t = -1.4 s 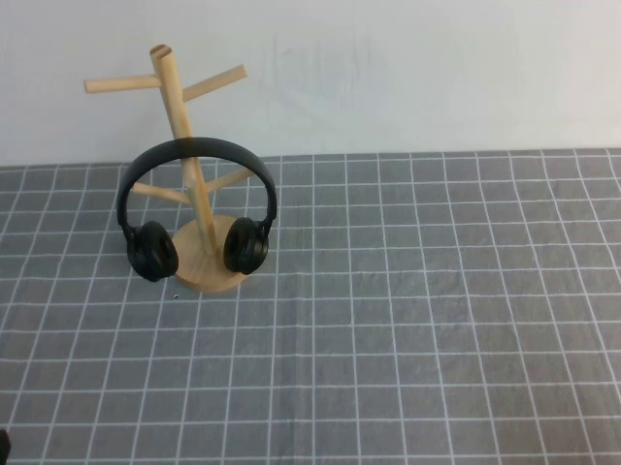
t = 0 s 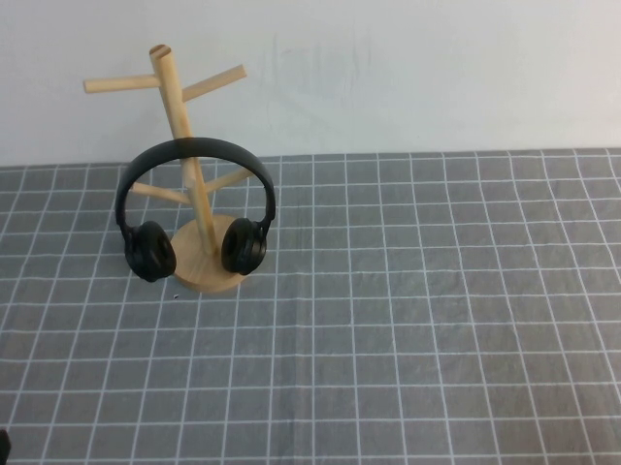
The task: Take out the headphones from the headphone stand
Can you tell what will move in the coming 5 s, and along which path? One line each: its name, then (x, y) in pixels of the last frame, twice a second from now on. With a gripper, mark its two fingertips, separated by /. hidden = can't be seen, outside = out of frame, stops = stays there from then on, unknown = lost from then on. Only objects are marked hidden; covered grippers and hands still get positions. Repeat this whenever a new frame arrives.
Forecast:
black headphones: (196, 209) (196, 209) (196, 209) (196, 209) (196, 209) (196, 209) (196, 209) (192, 212) (184, 216) (177, 221) (204, 289)
black robot gripper: outside outside outside outside outside outside (109, 225)/(85, 196) (113, 211)/(92, 186) (121, 189)/(103, 170) (129, 167)/(114, 154) (152, 240)/(137, 231)

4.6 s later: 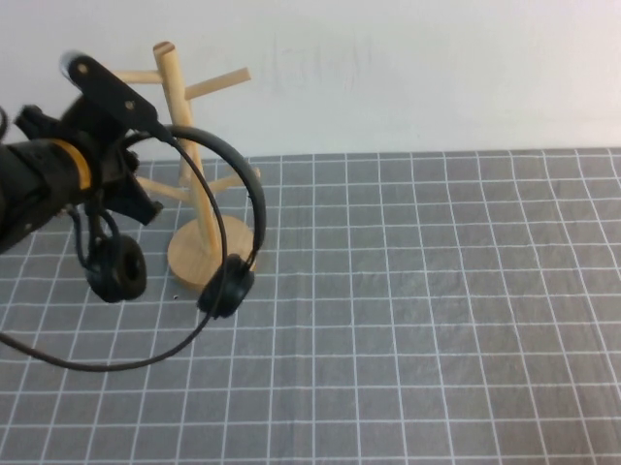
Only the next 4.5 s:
black headphones: (176, 222) (211, 306) (243, 376) (257, 386) (260, 390) stops
black robot gripper: (130, 163)/(116, 151) (158, 260)/(142, 251) (184, 342)/(166, 336) (196, 352)/(175, 346) (192, 318)/(163, 322) outside outside outside outside outside

